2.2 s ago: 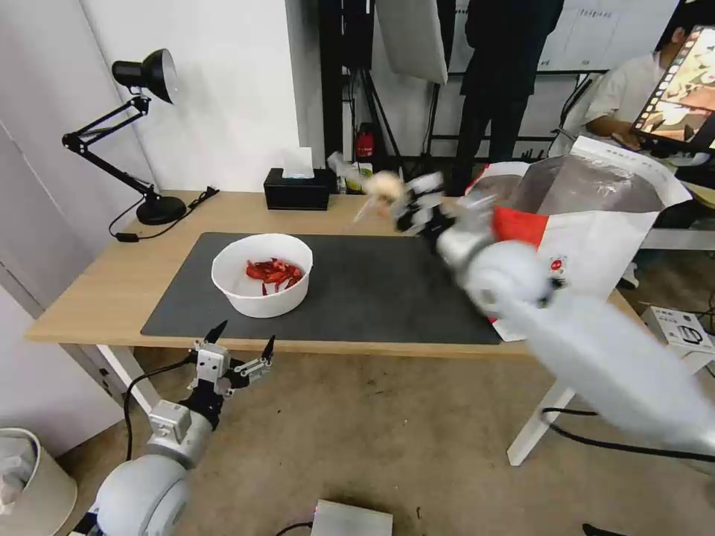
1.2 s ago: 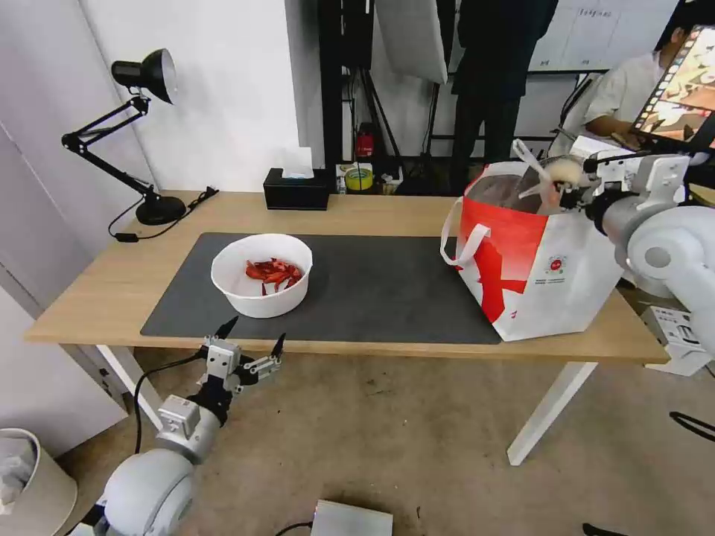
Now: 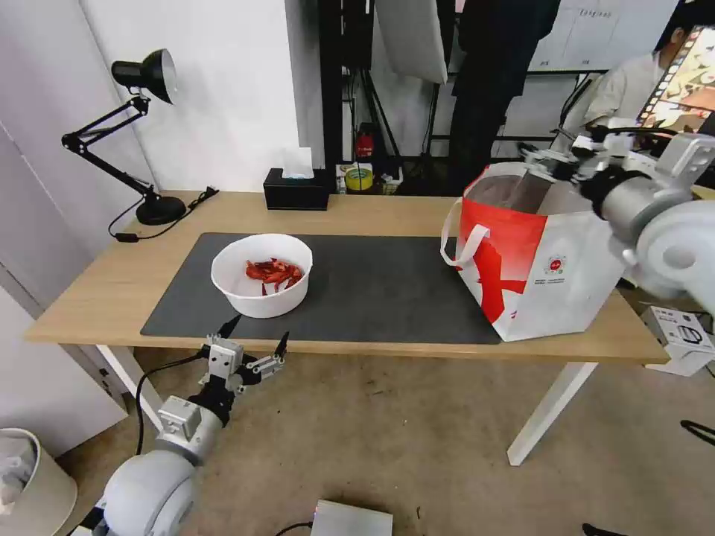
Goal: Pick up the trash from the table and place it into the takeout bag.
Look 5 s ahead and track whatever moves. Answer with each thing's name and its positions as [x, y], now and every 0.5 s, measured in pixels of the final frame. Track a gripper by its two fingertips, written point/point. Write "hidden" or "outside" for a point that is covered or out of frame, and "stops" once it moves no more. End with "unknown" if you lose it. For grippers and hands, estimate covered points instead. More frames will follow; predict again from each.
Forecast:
robot's left gripper: [238, 318]/[289, 334] [218, 315]/[271, 330] [205, 320]/[261, 333] [200, 318]/[256, 330] [188, 288]/[242, 298] [173, 246]/[221, 248] [183, 256]/[227, 256] [187, 263]/[230, 263] [195, 272]/[236, 270] [208, 281]/[238, 280] [223, 284]/[231, 283]
robot's right gripper: [572, 149]/[520, 146] [469, 216]/[425, 233] [475, 309]/[429, 324] [495, 330]/[448, 342] stops

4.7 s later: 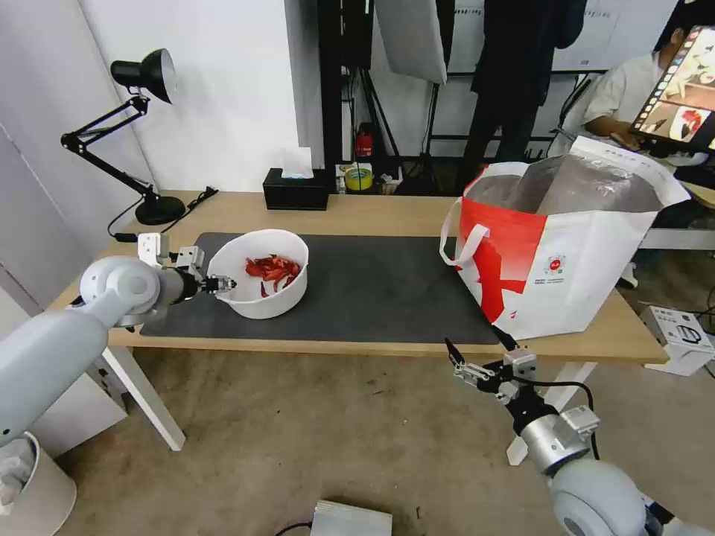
white plastic bowl with crayfish shells: [259, 274] [268, 282] [286, 266] [336, 188] [437, 133] [496, 130] [546, 142] [524, 155] [521, 167] [523, 185] [507, 203]
robot's left gripper: [213, 285]/[235, 283] [229, 282]/[229, 282] [250, 245]/[250, 245] [293, 162]/[294, 162] [387, 113]/[387, 113] [439, 113]/[440, 113] [485, 124]/[485, 124] [472, 136]/[472, 136] [468, 146]/[468, 146] [493, 142]/[493, 142] [499, 156]/[499, 157]

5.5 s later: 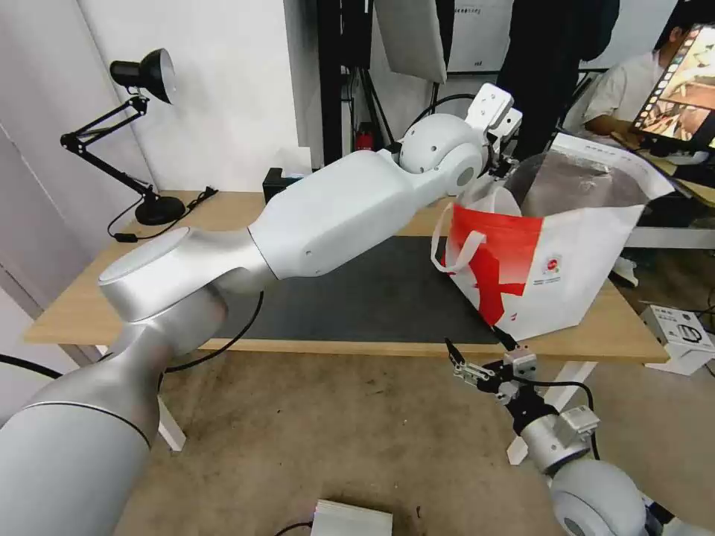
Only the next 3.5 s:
robot's left gripper: [490, 149]/[515, 164] [427, 122]/[473, 147] [301, 153]/[349, 171] [236, 232]/[285, 247] [202, 279]/[253, 287] [190, 316]/[241, 319] [187, 329]/[239, 331] [188, 328]/[240, 330]

